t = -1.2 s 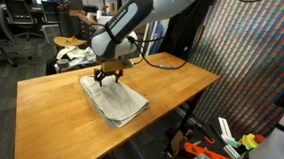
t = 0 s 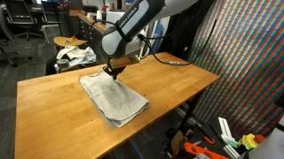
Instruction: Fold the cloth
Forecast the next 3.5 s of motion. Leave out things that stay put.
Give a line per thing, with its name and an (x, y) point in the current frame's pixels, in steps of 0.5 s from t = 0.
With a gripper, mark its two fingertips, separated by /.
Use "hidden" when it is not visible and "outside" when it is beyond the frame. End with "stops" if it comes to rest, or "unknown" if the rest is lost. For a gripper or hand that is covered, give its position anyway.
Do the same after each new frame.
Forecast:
gripper: (115, 79)/(114, 79) (118, 83)/(118, 83) (118, 82)/(118, 82) (120, 80)/(119, 80) (123, 79)/(121, 79) (130, 70)/(120, 69) (135, 63)/(120, 64) (132, 64)/(116, 67)

